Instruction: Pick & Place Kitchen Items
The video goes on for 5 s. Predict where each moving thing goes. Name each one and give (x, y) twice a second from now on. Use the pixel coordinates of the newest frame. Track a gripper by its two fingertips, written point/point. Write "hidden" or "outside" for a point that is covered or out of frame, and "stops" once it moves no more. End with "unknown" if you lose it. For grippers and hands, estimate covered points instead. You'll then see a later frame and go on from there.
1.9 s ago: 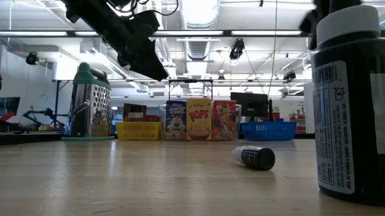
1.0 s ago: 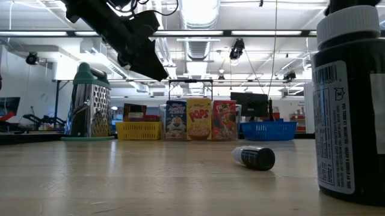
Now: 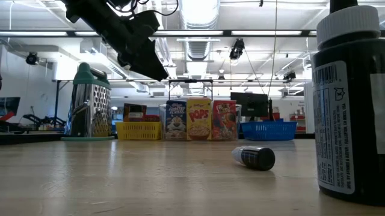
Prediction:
orange squeeze bottle: hidden hidden hidden hidden hidden hidden hidden hidden (291, 92) (281, 91) (274, 103)
robot's right gripper: outside outside (345, 84)/(344, 89) (328, 95)/(330, 99) (332, 110)/(333, 113) (329, 117)/(330, 119) (330, 119)/(331, 121) (328, 119)/(328, 120) (284, 83)/(287, 85) (278, 85)/(282, 86) (272, 98)/(276, 98)

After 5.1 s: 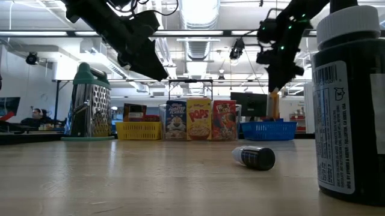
orange squeeze bottle: (273, 106) (270, 117) (268, 122) stops
robot's left gripper: (160, 78)/(165, 77) (160, 78)/(165, 77) (160, 78)/(165, 77) (160, 78)/(165, 77) (160, 78)/(165, 77) (160, 78)/(165, 77) (160, 78)/(165, 77) (160, 78)/(165, 77) (161, 79)/(166, 74) (157, 72)/(158, 66) (150, 28)/(146, 18)
robot's right gripper: (269, 101)/(273, 102) (266, 114)/(269, 114) (262, 122)/(267, 122) (262, 122)/(267, 122) (259, 103)/(266, 104) (264, 68)/(268, 70) (274, 42)/(275, 44) (279, 29)/(279, 29) (289, 38)/(289, 38) (296, 40)/(296, 40) (292, 36)/(292, 36)

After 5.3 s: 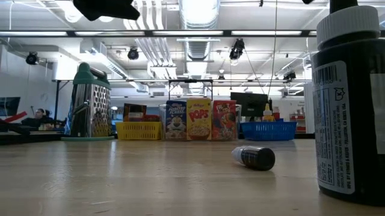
large black bottle with white cap: (353, 103) (353, 103) (353, 103) (353, 103) (353, 103) (353, 103) (353, 103) (352, 103) (347, 96) (329, 69) (310, 77)
robot's left gripper: (136, 18)/(130, 4) (98, 39)/(89, 28) (77, 49)/(67, 40) stops
robot's right gripper: (290, 18)/(290, 18) (305, 4)/(305, 4) outside/(353, 5) (365, 14)/(340, 33) (336, 51)/(312, 65) (353, 75)/(319, 91) (346, 64)/(298, 88) (318, 85)/(287, 98) (309, 96)/(292, 102) (311, 52)/(300, 59) (273, 37)/(272, 41)

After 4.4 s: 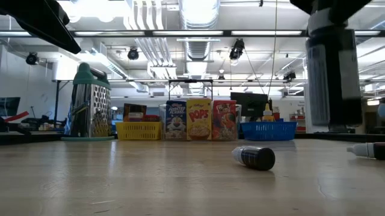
large black bottle with white cap: (333, 67) (314, 76) (295, 84) (277, 92) (276, 105) (277, 114) (278, 120) (274, 122) stops
robot's right gripper: (312, 66)/(300, 72) (279, 33)/(277, 38) (274, 66)/(277, 68) (271, 88)/(275, 88) (269, 101)/(274, 101) (270, 109)/(275, 109) (272, 115)/(277, 116) (268, 124)/(274, 124) (266, 99)/(274, 101) (277, 78)/(280, 81) (294, 82)/(294, 87)

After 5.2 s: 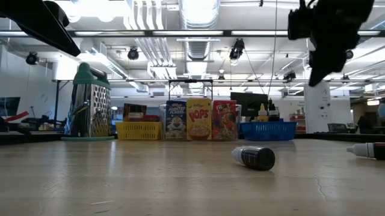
small dark bottle with white nozzle: (372, 151) (372, 151) (372, 151) (372, 151) (372, 151) (372, 151) (374, 150) (365, 141) (319, 112) (278, 89) (270, 102)
robot's right gripper: (304, 99)/(304, 103) (318, 123)/(316, 123) (332, 140)/(326, 140) (325, 144)/(323, 142) (334, 158)/(336, 156) (350, 182)/(352, 180) (358, 183)/(360, 181) (354, 180)/(354, 180) (296, 120)/(296, 120) (273, 93)/(275, 93) (269, 109)/(271, 109)

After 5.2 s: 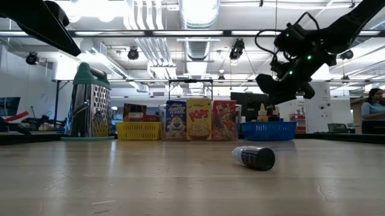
robot's right gripper: (265, 113)/(267, 113) (264, 128)/(266, 128) (263, 133)/(266, 133) (263, 134)/(267, 134) (261, 132)/(268, 131) (260, 115)/(265, 116) (272, 102)/(274, 102) (274, 100)/(275, 100) (263, 102)/(265, 103) (260, 106)/(268, 108) (258, 111)/(265, 112)

